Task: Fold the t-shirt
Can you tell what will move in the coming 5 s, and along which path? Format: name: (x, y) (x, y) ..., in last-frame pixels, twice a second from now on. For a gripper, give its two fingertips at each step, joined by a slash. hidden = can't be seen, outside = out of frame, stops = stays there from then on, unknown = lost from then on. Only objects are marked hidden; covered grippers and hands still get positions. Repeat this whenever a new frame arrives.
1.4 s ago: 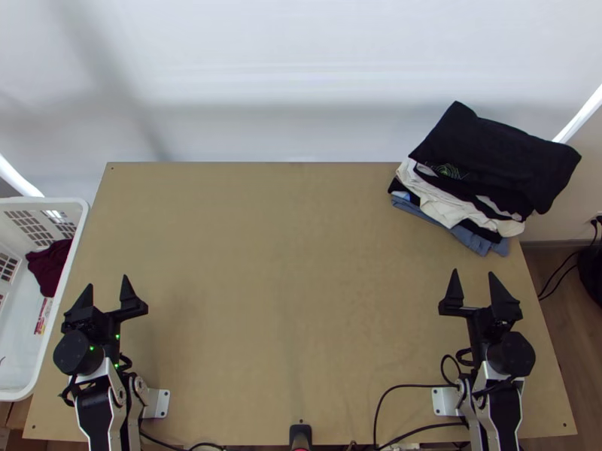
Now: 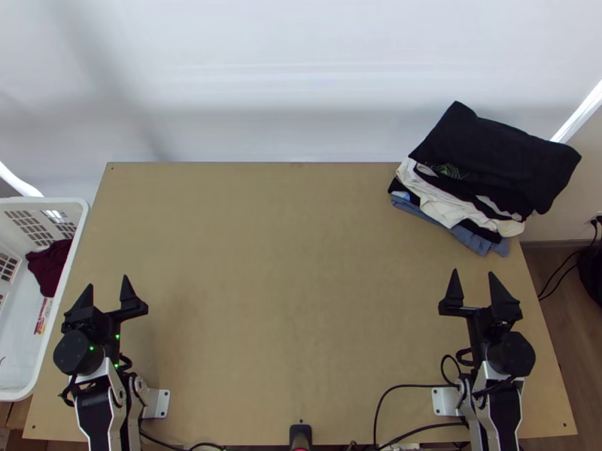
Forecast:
maroon t-shirt: (52, 266) (52, 266) (52, 266) (52, 266) (52, 266) (52, 266) (52, 266) (52, 266) (34, 268) (12, 261) (43, 221)
robot's left gripper: (111, 278)/(111, 278) (111, 278)/(111, 278) (79, 290)/(79, 290) (23, 241)/(23, 241) outside (42, 273)/(42, 273) (58, 286)/(58, 286) (60, 282)/(60, 282) outside outside outside

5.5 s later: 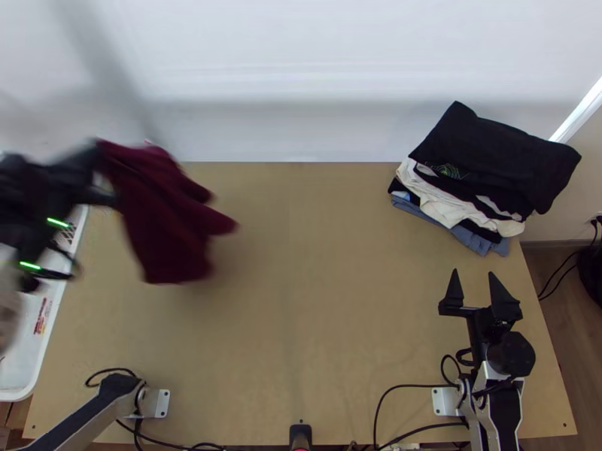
maroon t-shirt: (163, 212) (258, 268) (318, 280) (295, 270) (272, 260) (258, 254) stops
robot's left gripper: (94, 143)/(146, 149) (243, 194)/(286, 220) (327, 209)/(362, 235) (249, 190)/(249, 190) (187, 224)/(187, 224) (171, 233)/(171, 233) (134, 225)/(134, 225) (123, 242)/(123, 242) (109, 250)/(109, 250) (102, 246)/(102, 246) (96, 251)/(96, 251)
robot's right gripper: (473, 270)/(473, 270) (473, 270)/(473, 270) (473, 270)/(473, 270) (473, 270)/(473, 270) (473, 270)/(473, 270) (473, 270)/(473, 270) (473, 270)/(473, 270) (473, 270)/(473, 270) (435, 272)/(435, 272) (385, 256)/(385, 256) (329, 241)/(329, 241)

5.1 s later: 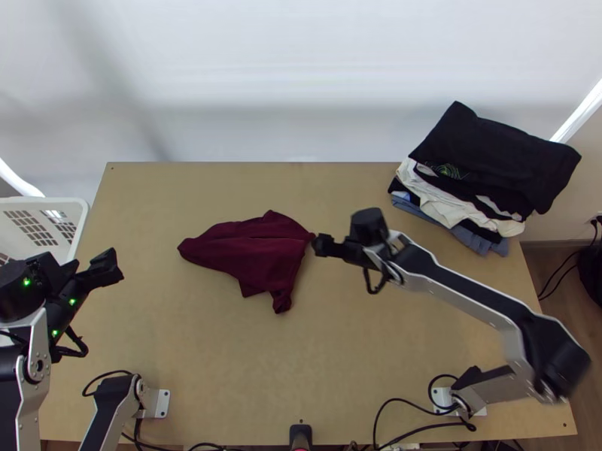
robot's left gripper: (96, 252)/(96, 252) (98, 261)/(98, 261) (100, 260)/(100, 260) (111, 243)/(111, 243) (180, 196)/(180, 196) (241, 212)/(241, 212) (249, 224)/(249, 224) (244, 216)/(244, 216) (239, 232)/(239, 232) (246, 219)/(246, 219) (214, 179)/(220, 181)
robot's right gripper: (323, 241)/(323, 241) (301, 240)/(301, 240) (297, 247)/(297, 247) (297, 214)/(297, 214) (293, 276)/(293, 276) (293, 307)/(293, 307) (295, 311)/(295, 311) (307, 292)/(307, 292) (309, 295)/(309, 295) (310, 297)/(310, 297) (314, 302)/(314, 302)

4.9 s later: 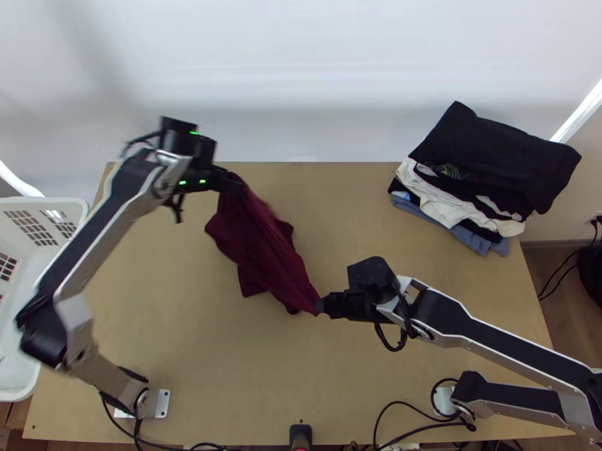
maroon t-shirt: (259, 245) (256, 265) (255, 278) (258, 278) (258, 278) (258, 278) (258, 277) (258, 277) (265, 275) (285, 271) (300, 271)
robot's left gripper: (225, 173)/(225, 173) (204, 277)/(234, 297) (194, 288)/(221, 311) (191, 287)/(219, 309) (193, 280)/(221, 302) (196, 281)/(219, 300) (192, 280)/(221, 301) (192, 279)/(220, 301) (204, 285)/(204, 285) (206, 233)/(206, 233) (236, 224)/(236, 224)
robot's right gripper: (313, 302)/(313, 302) (314, 306)/(314, 306) (325, 292)/(325, 292) (298, 271)/(298, 271) (294, 286)/(294, 286) (292, 282)/(292, 282) (294, 272)/(294, 272) (292, 269)/(292, 269) (291, 273)/(291, 273) (342, 239)/(342, 239) (381, 251)/(381, 251)

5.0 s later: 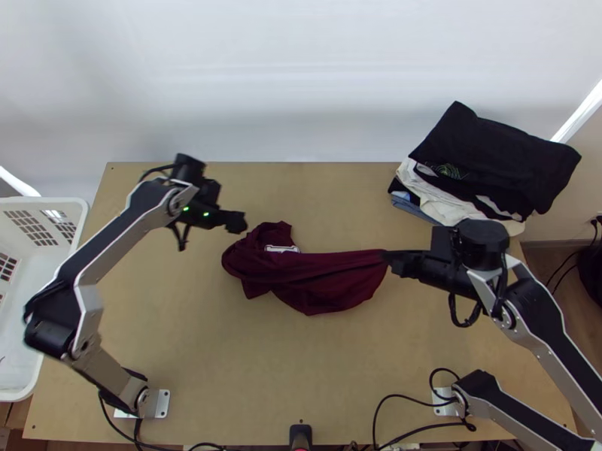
maroon t-shirt: (300, 271) (304, 272) (300, 247) (262, 219) (237, 200) (261, 216) (280, 232) (282, 245) stops
robot's left gripper: (236, 224)/(236, 224) (263, 231)/(263, 231) (245, 194)/(245, 194) (157, 112)/(157, 112) (93, 88)/(93, 88) (174, 126)/(174, 126) (239, 142)/(239, 142) (215, 124)/(215, 124) (224, 247)/(224, 247) (226, 323)/(226, 323) (233, 313)/(233, 313)
robot's right gripper: (381, 251)/(381, 251) (389, 255)/(389, 255) (400, 223)/(400, 223) (415, 171)/(415, 171) (454, 180)/(454, 180) (434, 198)/(434, 198) (424, 205)/(424, 205) (411, 200)/(411, 200) (401, 194)/(401, 194) stops

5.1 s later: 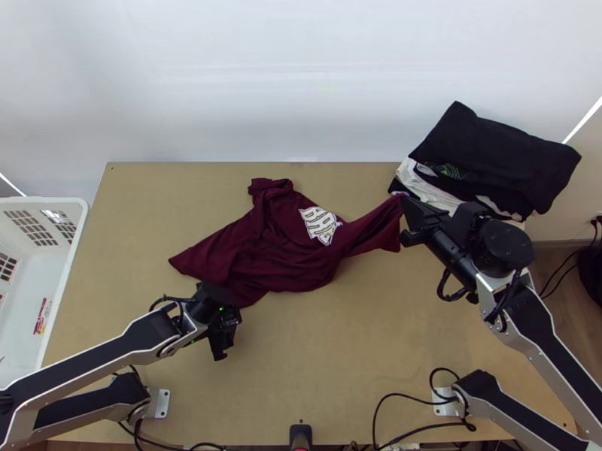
maroon t-shirt: (280, 244) (280, 244) (280, 244) (288, 238) (285, 216) (280, 183) (285, 186) (293, 197) (301, 209) (299, 257) (298, 305)
robot's left gripper: (233, 312)/(233, 312) (229, 303)/(229, 303) (236, 304)/(236, 304) (230, 258)/(230, 258) (172, 169)/(212, 184) (110, 124)/(155, 121) (77, 87)/(124, 73) outside outside (50, 201)/(99, 191) (96, 224)/(135, 215)
robot's right gripper: (402, 192)/(402, 192) (402, 193)/(402, 193) (402, 193)/(402, 193) (414, 188)/(414, 188) (434, 150)/(434, 150) (454, 118)/(454, 118) (500, 43)/(500, 43) outside outside (559, 169)/(559, 169) (470, 217)/(470, 217)

